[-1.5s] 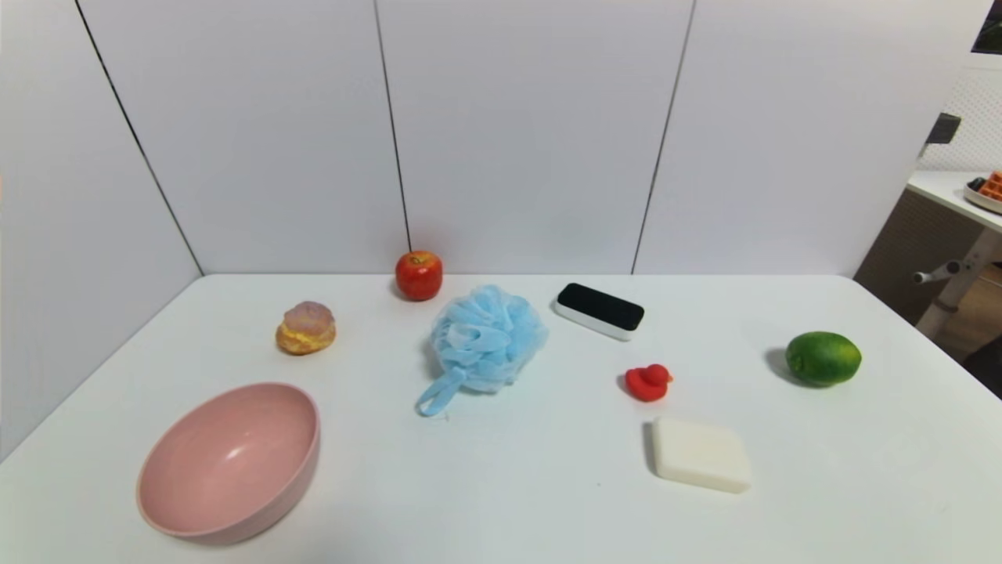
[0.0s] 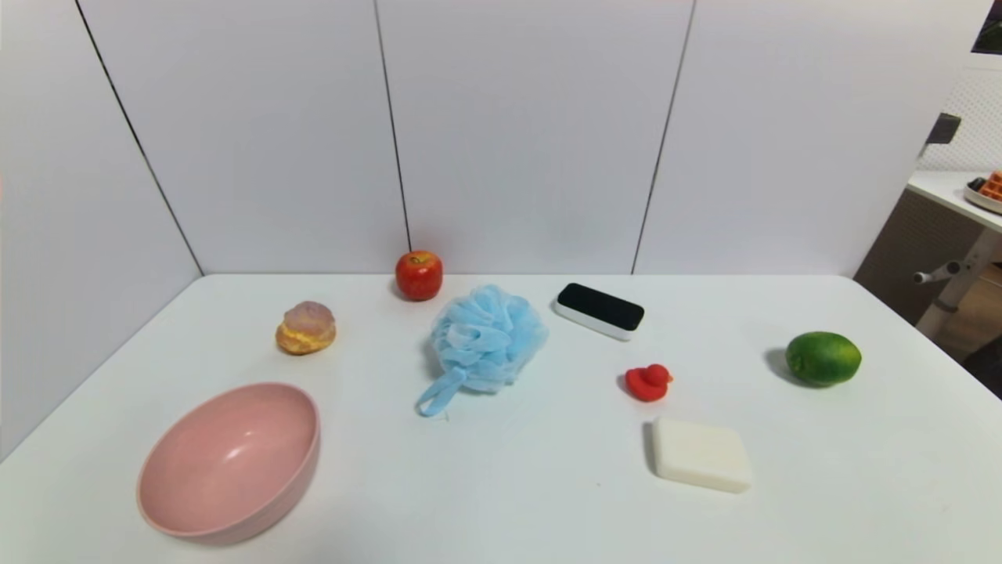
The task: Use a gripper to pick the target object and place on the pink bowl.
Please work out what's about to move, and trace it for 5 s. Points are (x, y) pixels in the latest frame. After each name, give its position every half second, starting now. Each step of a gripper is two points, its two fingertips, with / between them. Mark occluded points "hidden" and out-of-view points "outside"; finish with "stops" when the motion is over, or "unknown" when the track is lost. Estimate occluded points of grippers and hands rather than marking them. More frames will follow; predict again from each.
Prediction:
blue bath loofah: (485, 342) (485, 342) (485, 342) (485, 342) (486, 344) (487, 347) (492, 346) (479, 311) (388, 244) (279, 331) (226, 394)
robot's left gripper: outside outside (226, 82)/(315, 109) (454, 219)/(518, 251) (476, 286)/(533, 319) (475, 319)/(530, 349) (481, 334)/(516, 354) (480, 298)/(503, 309) (353, 221)/(379, 228) (225, 309)/(256, 317) (205, 393)/(236, 402)

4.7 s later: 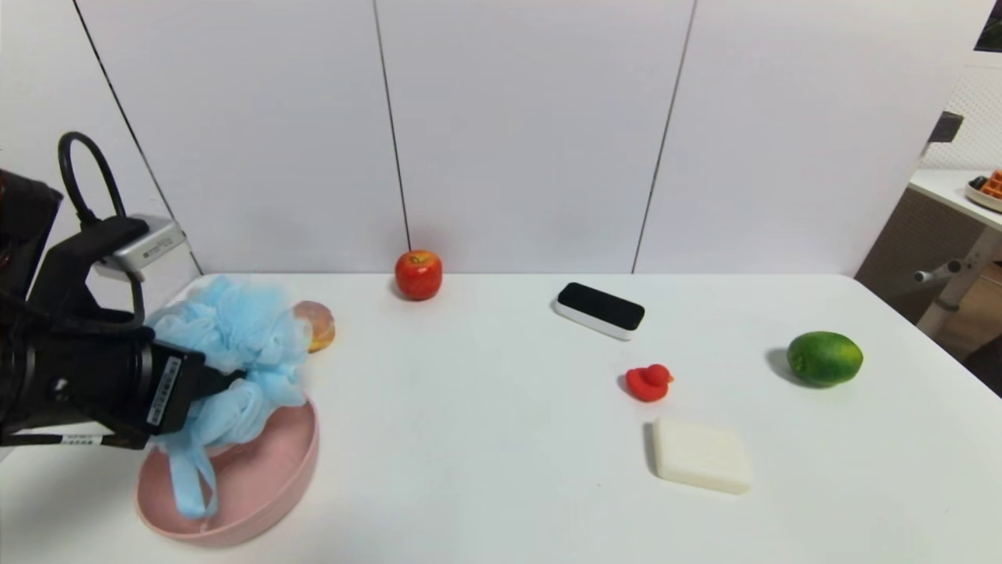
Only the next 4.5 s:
blue bath loofah: (229, 371) (224, 414) (236, 425) (243, 431) stops
pink bowl: (230, 462) (230, 462) (239, 452) (246, 445) stops
robot's left gripper: (210, 352)/(241, 361) (201, 391)/(247, 405) (195, 367)/(264, 385) (177, 302)/(259, 318) (45, 199)/(152, 209) outside/(110, 422) (6, 552)/outside outside stops

